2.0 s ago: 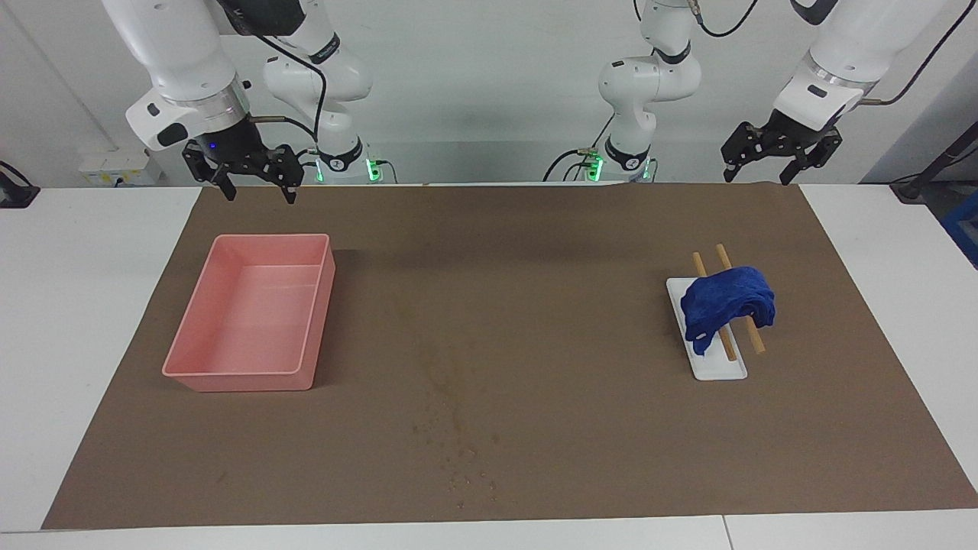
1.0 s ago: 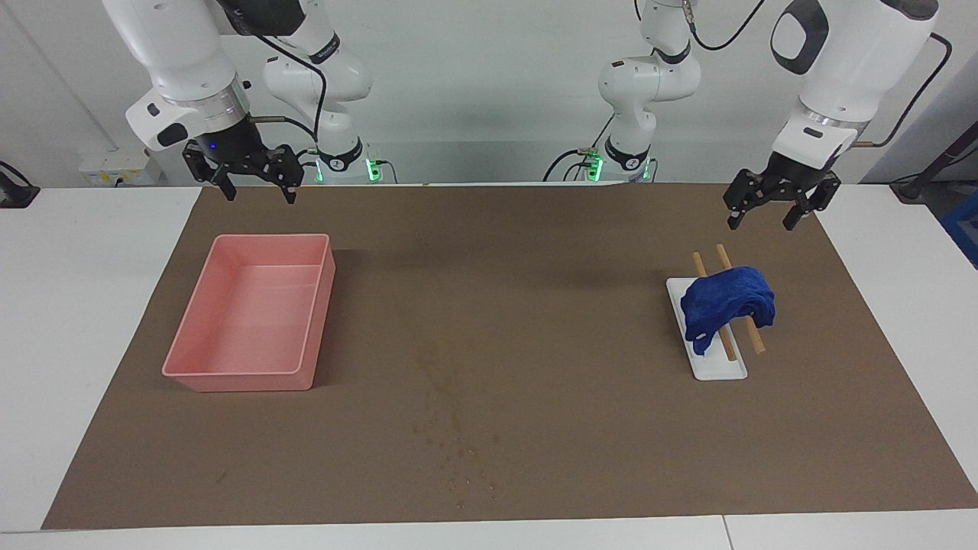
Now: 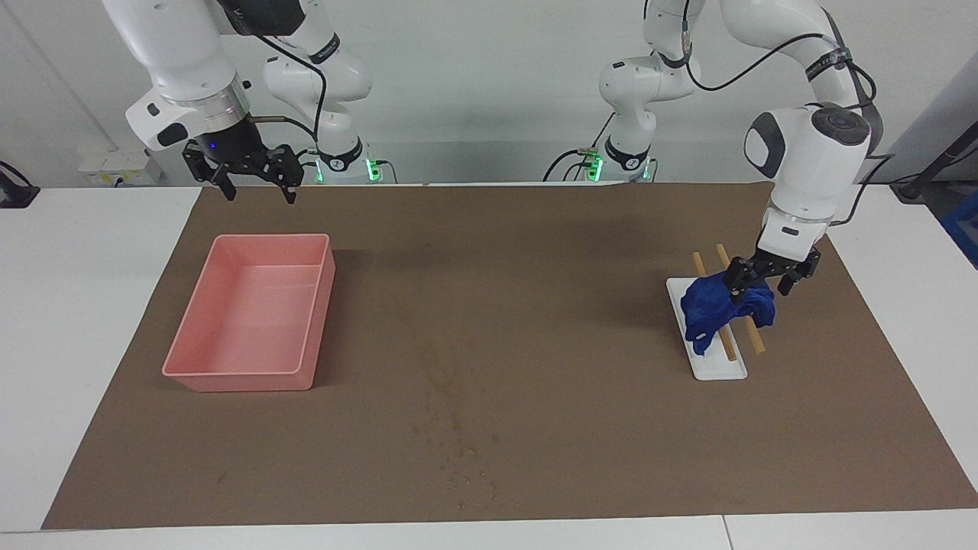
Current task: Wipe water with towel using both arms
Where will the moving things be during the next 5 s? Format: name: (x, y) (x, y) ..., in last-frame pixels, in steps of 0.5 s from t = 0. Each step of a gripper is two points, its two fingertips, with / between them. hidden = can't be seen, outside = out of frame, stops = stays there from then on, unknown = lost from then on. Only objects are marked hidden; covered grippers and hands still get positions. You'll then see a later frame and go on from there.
blue towel: (726, 304) (722, 308) (717, 294) (683, 270) (619, 247) (566, 245) (537, 234) (534, 221) (534, 213) (536, 208) (528, 210)
robot's left gripper: (738, 301)/(783, 292) (739, 306)/(766, 301) (755, 288)/(762, 285) (707, 265)/(710, 259) (646, 238)/(645, 230) (595, 233)/(592, 224) (563, 222)/(560, 214) (561, 202)/(558, 194) (559, 195)/(555, 186) stops
robot's right gripper: (235, 196)/(291, 199) (233, 196)/(289, 200) (233, 196)/(289, 199) (252, 195)/(307, 196) (331, 178)/(377, 187) (445, 149)/(475, 168) (504, 152)/(523, 174) (516, 169)/(529, 191) (526, 170)/(541, 190) (532, 183)/(536, 190) (529, 186)/(533, 189)

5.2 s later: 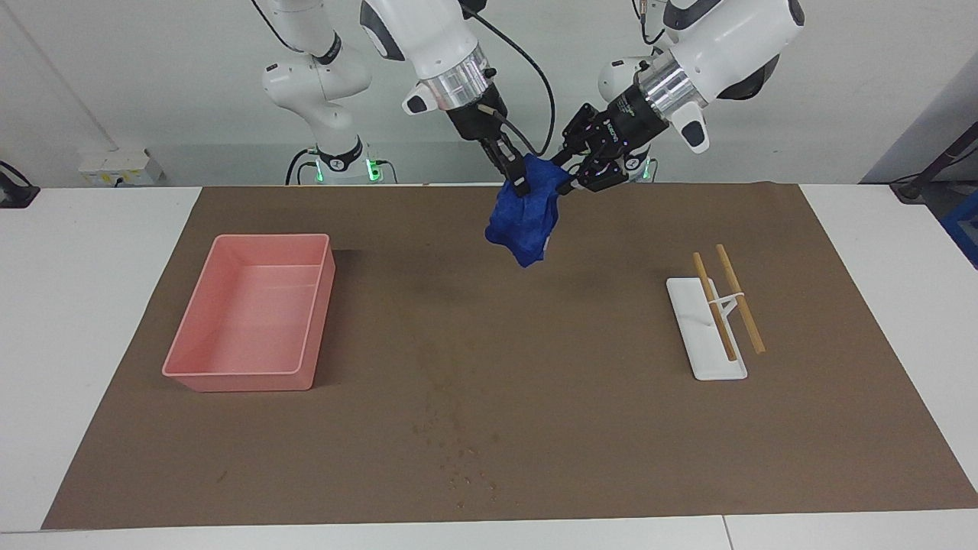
blue towel: (524, 211) (507, 245) (488, 326) (474, 408) (463, 434) (452, 425) (444, 392) (441, 349) (431, 288) (418, 252) (398, 242)
robot's left gripper: (561, 192)/(551, 168) (592, 209)/(574, 170) (647, 228)/(649, 201) (693, 232)/(723, 218) (709, 245)/(755, 236) (706, 260)/(755, 256) (716, 215)/(768, 216) (719, 198)/(771, 199) stops
robot's right gripper: (520, 191)/(524, 194) (494, 213)/(499, 216) (487, 307)/(494, 306) (465, 397)/(472, 396) (456, 418)/(462, 417) (430, 406)/(437, 406) (426, 372)/(432, 374) (425, 332)/(431, 334) (414, 271)/(420, 273) (404, 233)/(410, 235) (398, 213)/(404, 214)

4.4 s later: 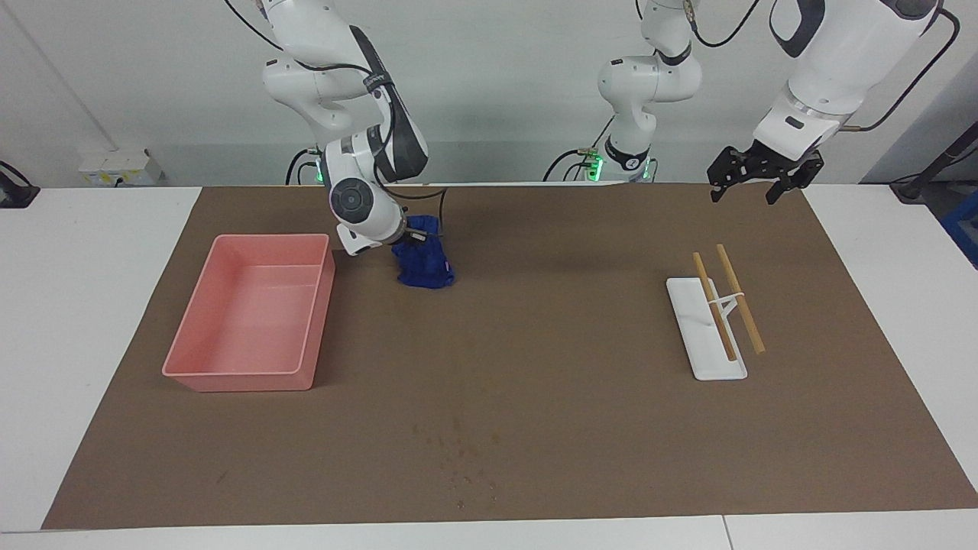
blue towel: (422, 254) (402, 244) (382, 235) (343, 245) (275, 287) (254, 316) (266, 321) stops
robot's right gripper: (406, 238)/(412, 240) (398, 214)/(404, 216) (394, 198)/(401, 200) (330, 217)/(337, 219) (245, 265)/(254, 266) (241, 302)/(250, 302) (235, 294)/(264, 296) (229, 250)/(281, 253) (224, 213)/(281, 216) (215, 180)/(273, 184) (208, 176)/(265, 181)

